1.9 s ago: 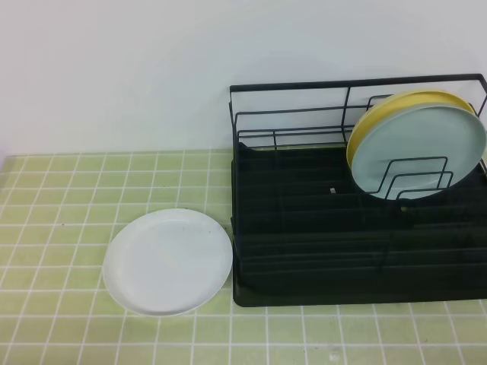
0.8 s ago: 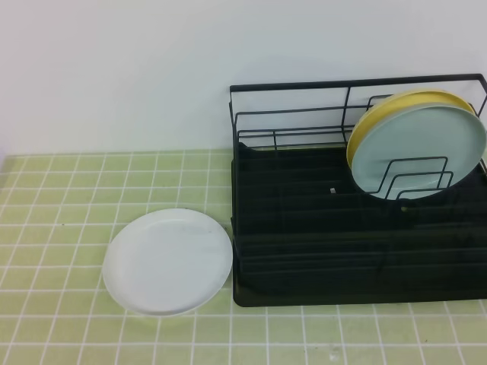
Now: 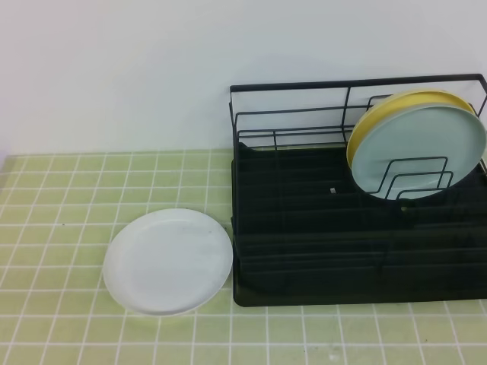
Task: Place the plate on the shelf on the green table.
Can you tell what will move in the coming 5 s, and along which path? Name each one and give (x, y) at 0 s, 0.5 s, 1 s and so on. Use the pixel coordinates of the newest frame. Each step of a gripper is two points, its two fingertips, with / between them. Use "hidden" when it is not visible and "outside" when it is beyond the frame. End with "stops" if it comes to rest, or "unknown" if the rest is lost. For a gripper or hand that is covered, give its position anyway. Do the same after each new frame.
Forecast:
left gripper: outside outside outside (15, 248)/(17, 262) (84, 190)/(87, 211) (115, 204)/(115, 230) (126, 226)/(120, 255) (129, 236)/(123, 265) stops

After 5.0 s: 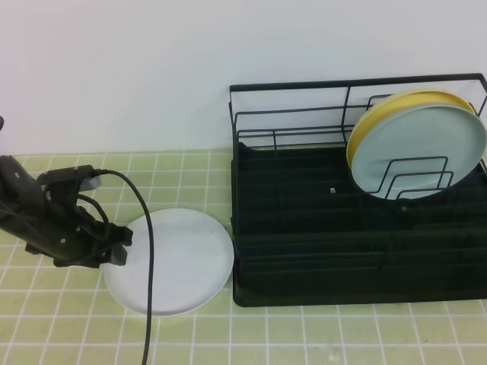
white plate: (169, 262) (169, 262) (169, 262) (169, 262) (169, 262) (169, 262) (171, 265) (164, 216) (194, 134) (324, 57) (459, 78)
left gripper: (131, 238)/(123, 262) (132, 236)/(125, 260) (133, 234)/(127, 259) (135, 233)/(129, 258) (132, 236)/(125, 260) (134, 243)/(123, 268) (134, 241)/(119, 270) (118, 178)/(108, 204) (124, 95)/(120, 114) (214, 16)/(204, 32) (358, 3)/(346, 38)

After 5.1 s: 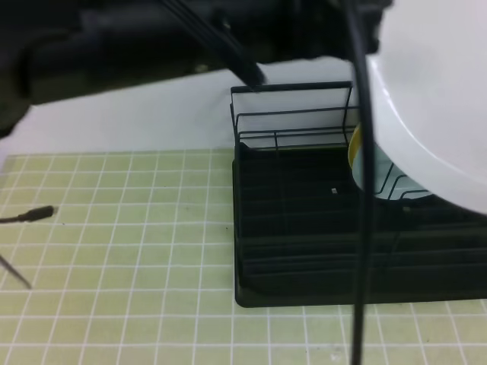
white plate: (485, 87) (485, 99) (485, 97) (485, 86) (477, 119) (460, 117) (444, 121) (440, 134) (436, 141) (427, 160) (423, 162)
left gripper: (390, 4)/(377, 44) (435, 24)/(405, 68) (449, 23)/(415, 67) outside (196, 41)/(191, 72) (126, 101)/(124, 156) (96, 142)/(92, 215) (97, 154)/(86, 236) (99, 160)/(86, 245) (105, 170)/(89, 255) (105, 170)/(88, 257)
right gripper: outside outside outside outside outside outside (461, 95)/(464, 76) (453, 109)/(457, 91) (449, 116)/(453, 97) (439, 136)/(442, 110) (439, 134)/(444, 97)

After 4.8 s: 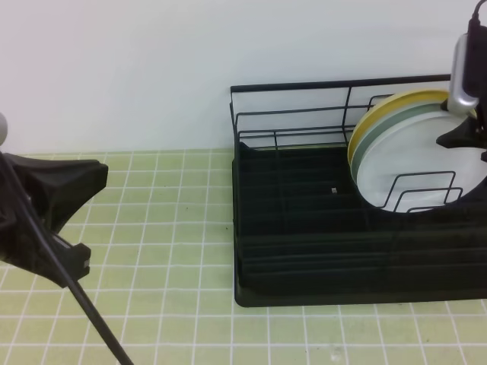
left gripper: (107, 172)/(89, 257) (103, 167)/(86, 257) outside outside outside outside outside (9, 316)/(24, 325) (14, 341)/(30, 350) outside outside
right gripper: (436, 141)/(441, 106) (442, 124)/(449, 85) outside outside outside outside outside outside outside outside outside

